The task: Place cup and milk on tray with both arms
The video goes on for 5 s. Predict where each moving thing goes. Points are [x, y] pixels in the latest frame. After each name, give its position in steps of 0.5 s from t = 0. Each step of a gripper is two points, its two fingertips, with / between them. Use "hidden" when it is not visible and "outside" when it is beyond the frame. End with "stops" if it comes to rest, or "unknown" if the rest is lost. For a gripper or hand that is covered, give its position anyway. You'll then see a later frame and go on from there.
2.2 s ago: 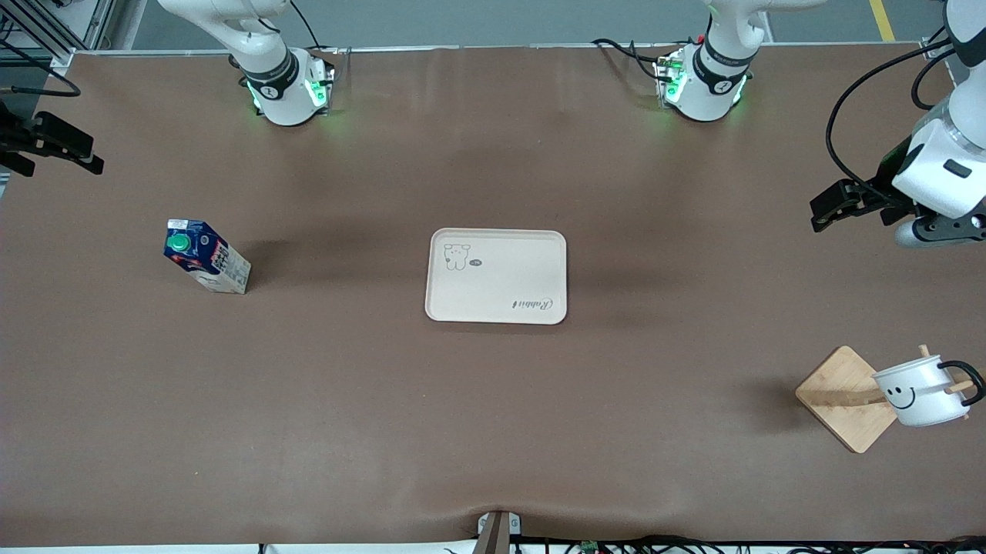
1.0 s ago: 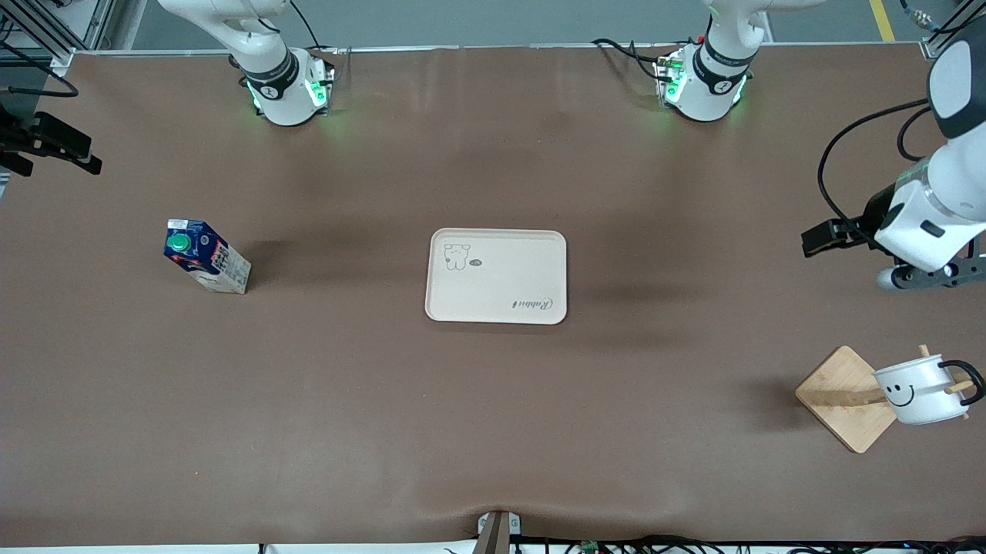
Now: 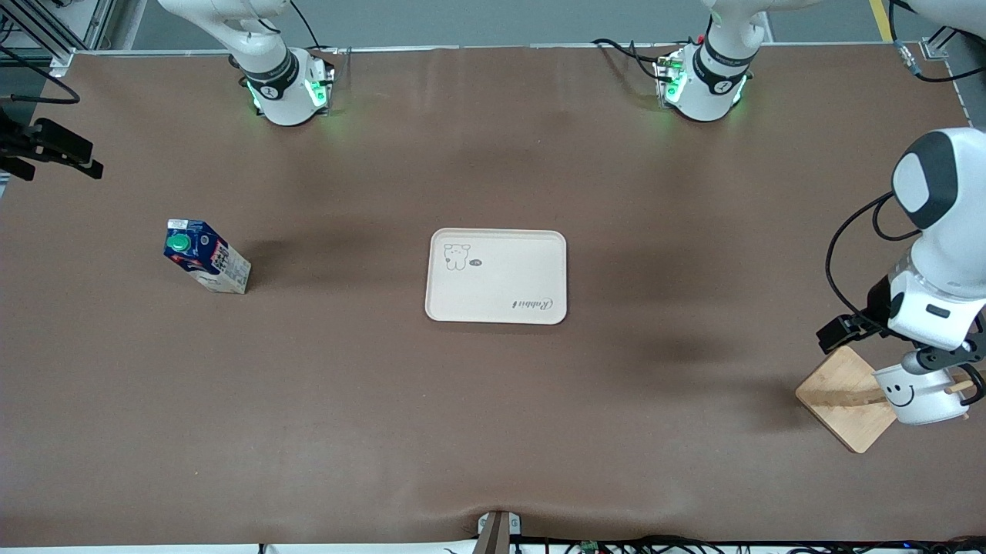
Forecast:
robot's left gripper: [826, 348]/[878, 333] [834, 359]/[888, 344] [859, 374]/[913, 357] [846, 383]/[889, 360] [841, 392]/[884, 372] [845, 398]/[891, 378] [857, 398]/[883, 388] [867, 396]/[881, 391] [868, 396]/[882, 391] [876, 395]/[880, 393] [872, 399]/[876, 398]
robot's right gripper: [35, 175]/[99, 173] [36, 175]/[99, 174] [33, 176]/[96, 175] [31, 178]/[94, 178] [31, 179]/[93, 179] [34, 186]/[95, 187] [28, 189]/[87, 191] [28, 189]/[87, 191] [33, 193]/[92, 196] stops

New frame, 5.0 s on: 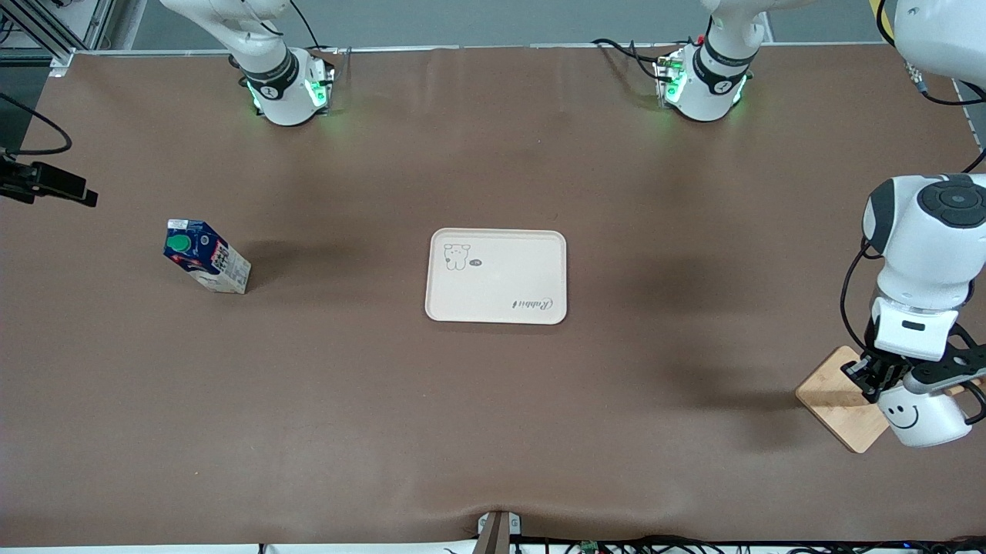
white smiley mug: [923, 411] [878, 390] [813, 365] [722, 334] [630, 302] [560, 273] [551, 262] stops
robot's left gripper: [871, 399]/[875, 398] [857, 379]/[862, 378] [815, 348]/[820, 347] [712, 311]/[716, 311] [604, 281]/[608, 281] [536, 251]/[539, 251] [532, 240]/[535, 240] [530, 240]/[533, 240] [521, 244]/[538, 246] [534, 257]/[580, 259] [629, 289]/[686, 283]
robot's right gripper: [36, 198]/[93, 201] [42, 208]/[99, 211] [50, 214]/[105, 216] [63, 223]/[117, 226] [73, 223]/[125, 226] [99, 232]/[147, 235] [108, 233]/[153, 238] [124, 228]/[169, 232] [145, 243]/[190, 245] [153, 242]/[198, 243] [154, 244]/[197, 244]

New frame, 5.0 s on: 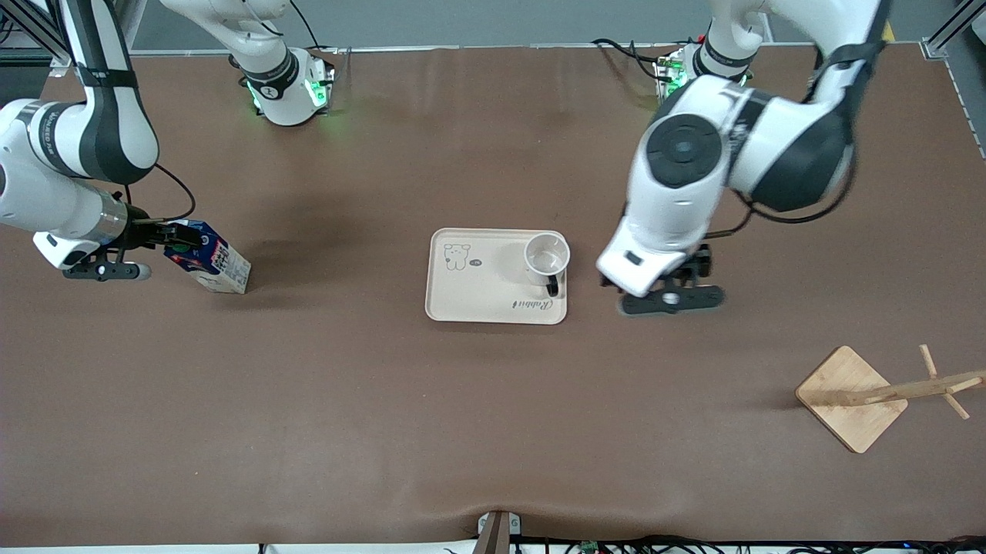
blue and white milk carton: [206, 255] [206, 255] [206, 255] [207, 254] [219, 250] [256, 237] [321, 237] [384, 244] [413, 250] [433, 253] [441, 252]
robot's left gripper: [620, 286]/[677, 281] [723, 299]/[786, 293] [801, 285]/[866, 279] [810, 272]/[879, 270] [837, 235]/[909, 234] [842, 214]/[913, 213] [837, 212]/[908, 211] stops
robot's right gripper: [154, 244]/[198, 244] [161, 242]/[203, 242] [170, 239]/[205, 239] [175, 236]/[206, 236] [169, 232]/[198, 233] [225, 217]/[254, 222] [295, 215]/[324, 220] [358, 220]/[388, 226] [391, 237]/[420, 244] [408, 232]/[437, 237] [419, 231]/[449, 235]

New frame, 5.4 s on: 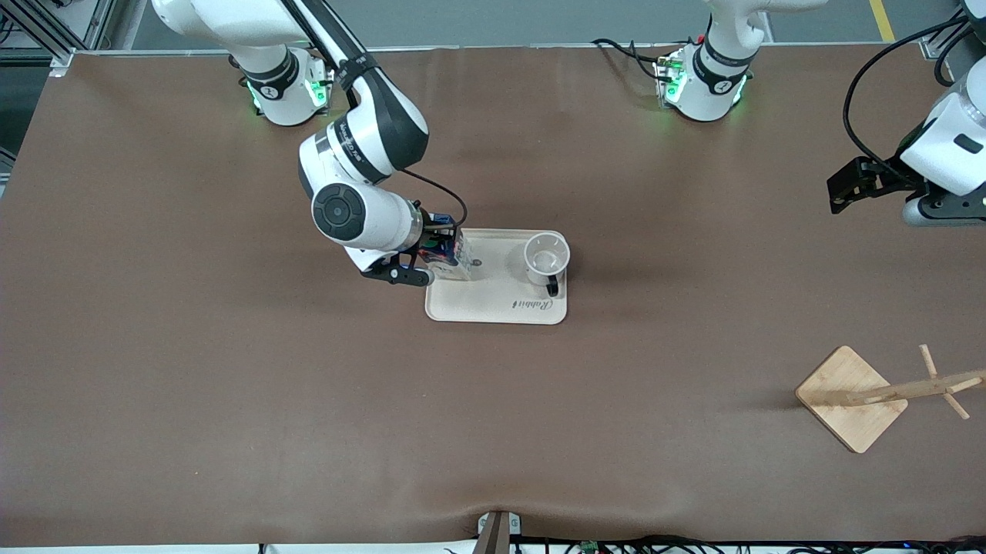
robot's right gripper: [422, 230]/[451, 234] [420, 232]/[449, 236] [420, 232]/[449, 236] [415, 233]/[454, 238] [414, 233]/[455, 239] [414, 234]/[456, 240] [419, 232]/[461, 238] [421, 233]/[464, 238] [403, 246]/[447, 258] [267, 253]/[311, 278] [131, 212]/[181, 229]

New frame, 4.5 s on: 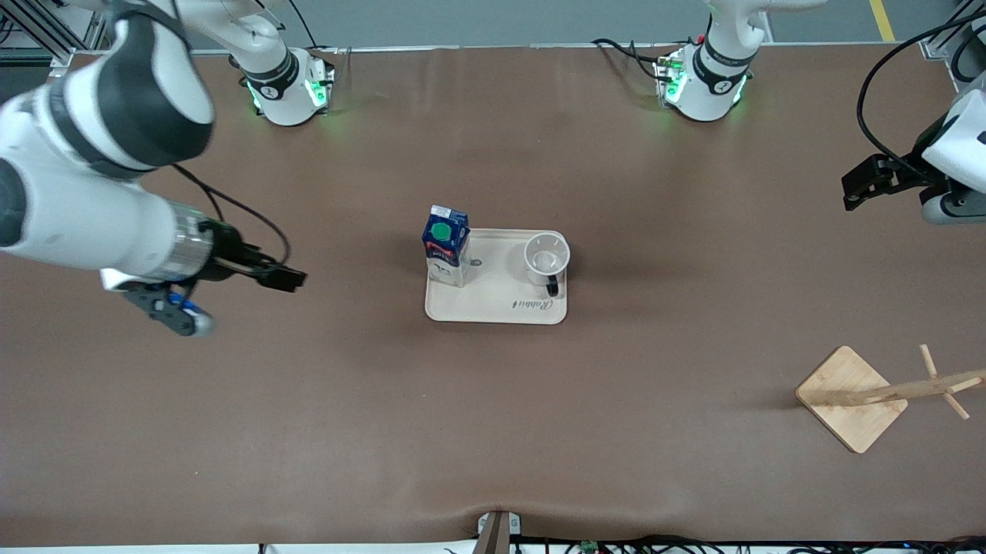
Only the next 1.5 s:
robot's right gripper: [260, 253]/[304, 278] [126, 209]/[177, 224] [94, 156]/[151, 161] [64, 167]/[124, 170]

